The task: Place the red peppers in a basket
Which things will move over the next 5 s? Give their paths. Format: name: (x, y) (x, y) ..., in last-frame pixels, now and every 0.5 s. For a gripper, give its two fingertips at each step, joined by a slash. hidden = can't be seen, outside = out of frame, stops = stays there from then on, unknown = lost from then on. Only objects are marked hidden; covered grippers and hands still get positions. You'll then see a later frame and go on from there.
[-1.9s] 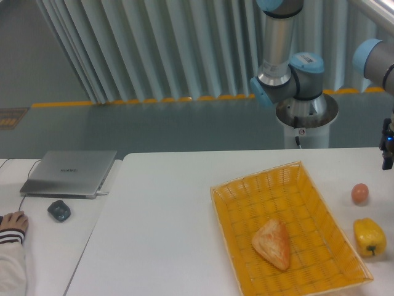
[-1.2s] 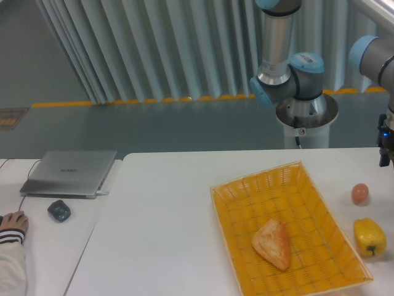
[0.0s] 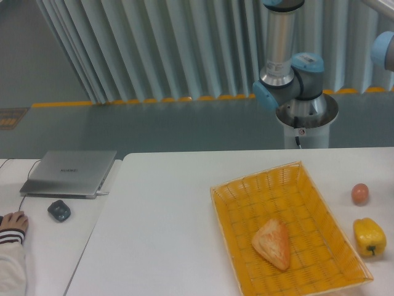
gripper: outside outside outside outside outside outside outside outside outside outside/(389, 166) (334, 175)/(322, 167)

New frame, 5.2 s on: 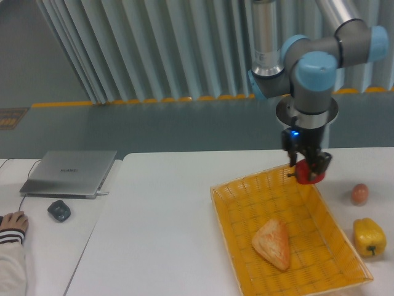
red bell pepper: (309, 171) (264, 190) (249, 205) (255, 211) stops
gripper: (312, 177)/(301, 169) (257, 195)/(247, 187) (258, 203)/(238, 187) (286, 200)/(263, 184) (358, 191)/(338, 169) outside/(391, 160) outside/(393, 163) outside outside outside/(393, 163) outside/(380, 161)

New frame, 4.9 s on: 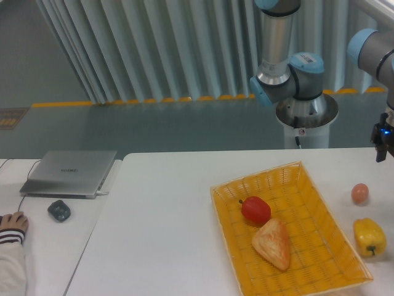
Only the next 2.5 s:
gripper: outside/(383, 161) outside/(380, 162) outside/(383, 153) outside/(371, 165) outside/(371, 170) (391, 170)/(365, 147)

